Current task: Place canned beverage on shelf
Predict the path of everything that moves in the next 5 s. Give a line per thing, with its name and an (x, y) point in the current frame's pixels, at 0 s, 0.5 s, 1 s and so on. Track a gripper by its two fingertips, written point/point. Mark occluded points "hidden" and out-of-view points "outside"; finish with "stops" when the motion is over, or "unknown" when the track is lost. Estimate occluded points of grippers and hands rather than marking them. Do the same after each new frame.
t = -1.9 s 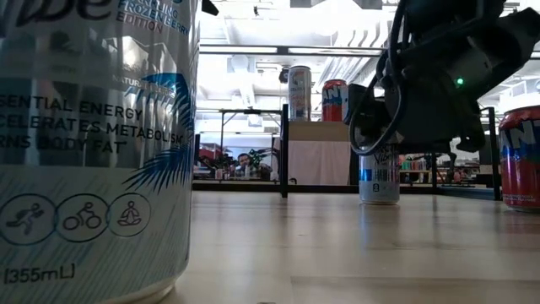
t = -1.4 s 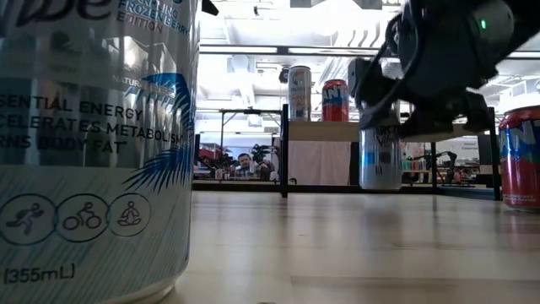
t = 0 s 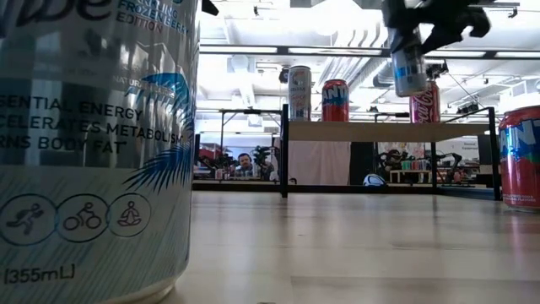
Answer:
white and blue Celsius can: (404, 48) (383, 79) (382, 89) (382, 99) (381, 101) (378, 102) (381, 101) (380, 100) (383, 98) stops
robot's right gripper: (393, 52)/(415, 54) (370, 73)/(391, 73) (367, 81)/(388, 83) (371, 93)/(392, 96) (373, 94)/(393, 95) (365, 97)/(385, 99) (366, 103)/(392, 105) (366, 104)/(389, 105) (369, 103)/(392, 105) (369, 100)/(392, 101) (368, 99)/(391, 100)

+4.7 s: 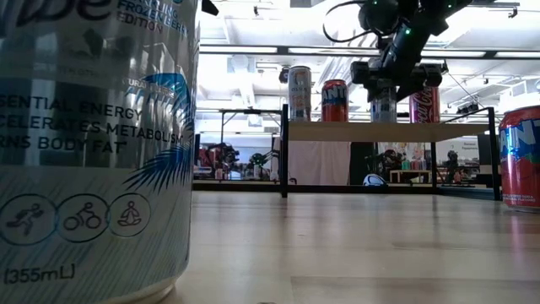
robot's right gripper: (369, 100)/(392, 101) (368, 98)/(391, 99) (366, 99)/(391, 100) (368, 102)/(393, 104) (373, 107)/(400, 108) (401, 100)/(431, 106) (500, 81)/(531, 94) outside (532, 71)/outside (506, 29)/outside (427, 2)/(447, 49)

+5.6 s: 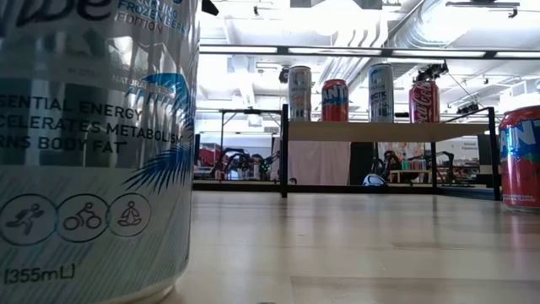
robot's left gripper: (219, 5)/outside (220, 4)/outside outside (121, 30)/(137, 5) (57, 47)/(86, 27) (70, 83)/(107, 66) (91, 82)/(124, 73) (79, 97)/(116, 92) (86, 120)/(125, 113) (88, 123)/(127, 115) (92, 131)/(130, 121)

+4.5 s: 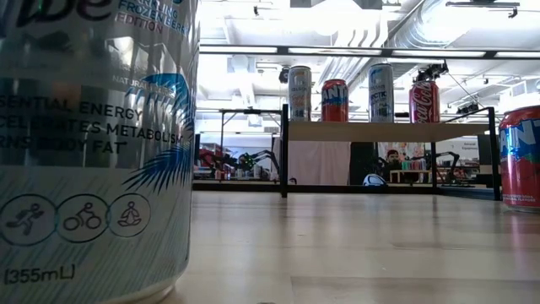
red Coca-Cola can: hidden hidden hidden hidden hidden (185, 100) (242, 63) (284, 54) (302, 65) (313, 78) (318, 85)
robot's left gripper: (88, 123)/(127, 115) (92, 131)/(130, 121) (106, 137)/(131, 125) (121, 141)/(143, 127) (131, 137)/(149, 124) (181, 92)/(203, 80) (250, 43)/(270, 26) (279, 44)/(295, 28) (314, 60)/(326, 44) (317, 69)/(332, 57) (312, 81)/(329, 70)

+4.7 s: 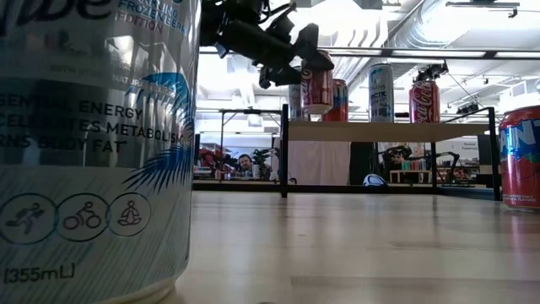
robot's left gripper: (313, 72)/(328, 61) (313, 82)/(330, 72) (312, 84)/(332, 71) (314, 81)/(336, 67) (315, 74)/(337, 60) (321, 76)/(341, 62) (316, 81)/(334, 68) (313, 85)/(332, 73) (295, 75)/(312, 61) (203, 45)/(212, 21) (142, 61)/(154, 38)

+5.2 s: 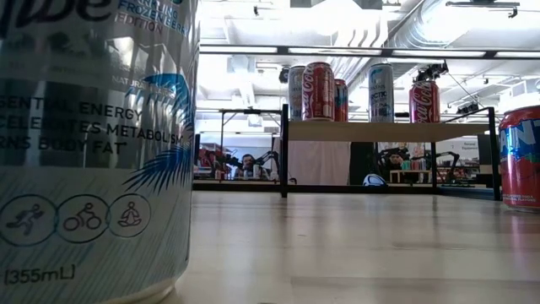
robot's right gripper: outside outside outside (320, 46)/(348, 62) (303, 61)/(331, 71) (298, 71)/(326, 80) (300, 79)/(329, 87) (305, 77)/(333, 86) (300, 82)/(328, 88) (296, 12)/(323, 21) (299, 25)/(325, 38)

